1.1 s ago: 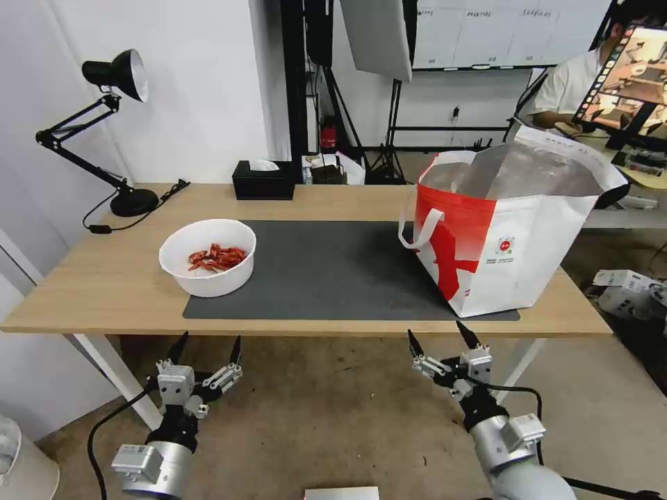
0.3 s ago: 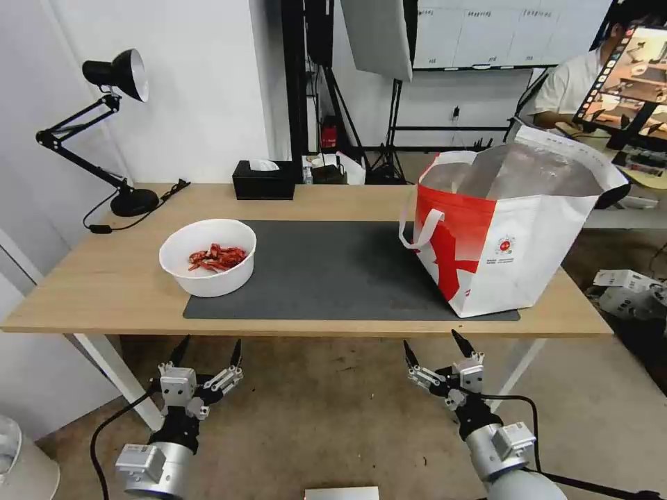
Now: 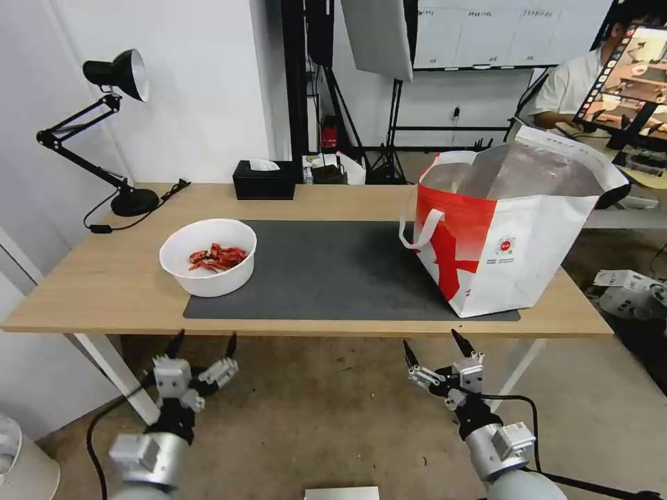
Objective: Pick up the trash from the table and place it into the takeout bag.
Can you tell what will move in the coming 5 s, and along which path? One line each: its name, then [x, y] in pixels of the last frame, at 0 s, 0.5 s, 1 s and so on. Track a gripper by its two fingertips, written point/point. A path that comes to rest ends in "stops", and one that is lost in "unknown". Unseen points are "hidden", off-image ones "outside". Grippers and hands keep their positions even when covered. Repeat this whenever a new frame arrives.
white bowl with red food scraps: [207, 257] [207, 257] [207, 257] [207, 257] [211, 256] [215, 261] [227, 232] [239, 202] [309, 163] [418, 118] [471, 113]
robot's left gripper: [184, 336]/[238, 338] [124, 264]/[174, 253] [130, 264]/[168, 242] [160, 266]/[194, 247] [172, 264]/[187, 257] [176, 262]/[177, 262] [159, 213]/[159, 213] [172, 180]/[173, 180] [251, 142]/[252, 142] [355, 82]/[355, 82] [429, 78]/[430, 78]

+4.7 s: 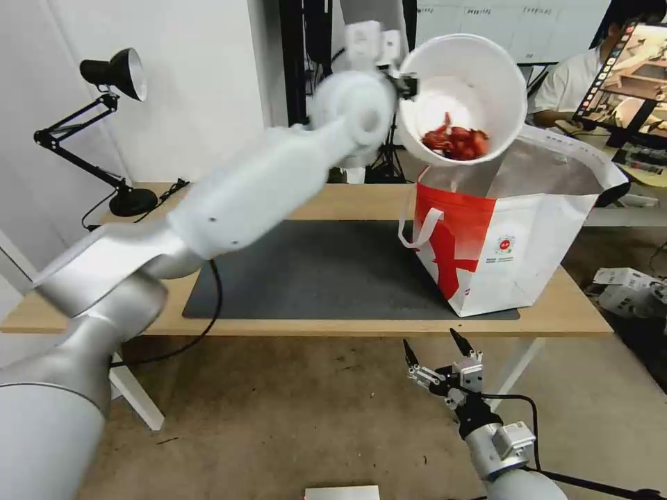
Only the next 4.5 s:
white bowl with red food scraps: [462, 100] [476, 122] [491, 144] [485, 171] [472, 193] [460, 214] stops
robot's left gripper: [397, 78]/[397, 78] [440, 81]/[440, 81] [447, 112]/[447, 112] [458, 128]/[466, 129] [468, 132]/[505, 135] [417, 132]/[469, 140] [294, 161]/[341, 168] [180, 242]/[232, 242] [163, 318]/[215, 312] [168, 332]/[219, 326]

